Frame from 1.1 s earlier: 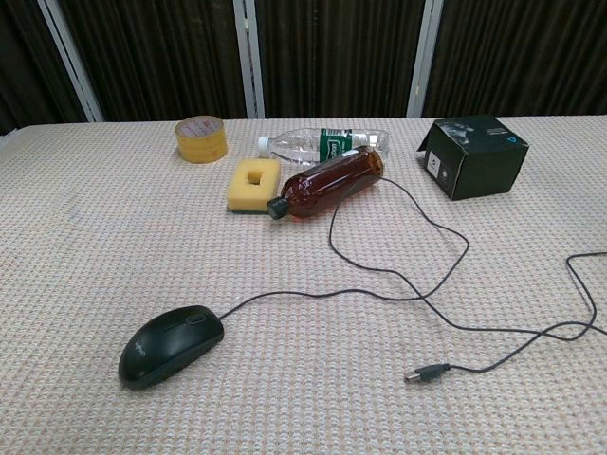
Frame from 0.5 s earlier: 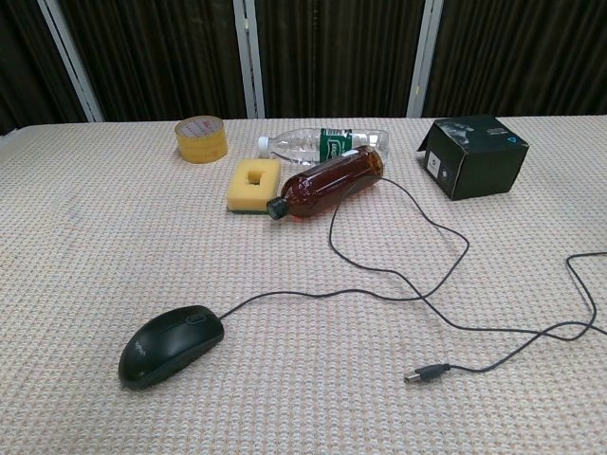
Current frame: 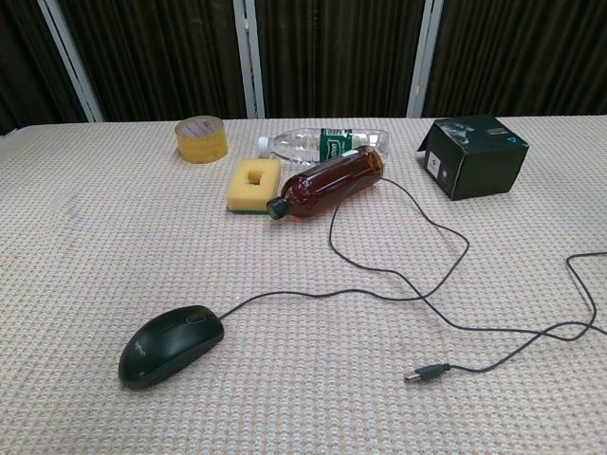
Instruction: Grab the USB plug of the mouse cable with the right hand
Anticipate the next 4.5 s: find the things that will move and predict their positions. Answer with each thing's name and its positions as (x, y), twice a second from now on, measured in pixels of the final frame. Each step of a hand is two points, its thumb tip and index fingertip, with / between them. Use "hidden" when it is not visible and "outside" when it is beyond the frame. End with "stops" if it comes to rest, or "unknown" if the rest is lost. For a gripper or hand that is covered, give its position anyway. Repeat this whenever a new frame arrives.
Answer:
black USB plug of mouse cable: (427, 373) (427, 373) (427, 373) (427, 373) (427, 373) (427, 373) (427, 373) (424, 370) (431, 300) (457, 134)
five-fingered robot hand: outside (605, 270)/(596, 193) (500, 355)/(474, 297) (453, 373)/(430, 322) (434, 375)/(424, 340) (426, 381)/(420, 356) (424, 383)/(418, 360) (420, 382)/(419, 362) (421, 310)/(431, 295) (444, 146)/(463, 138)

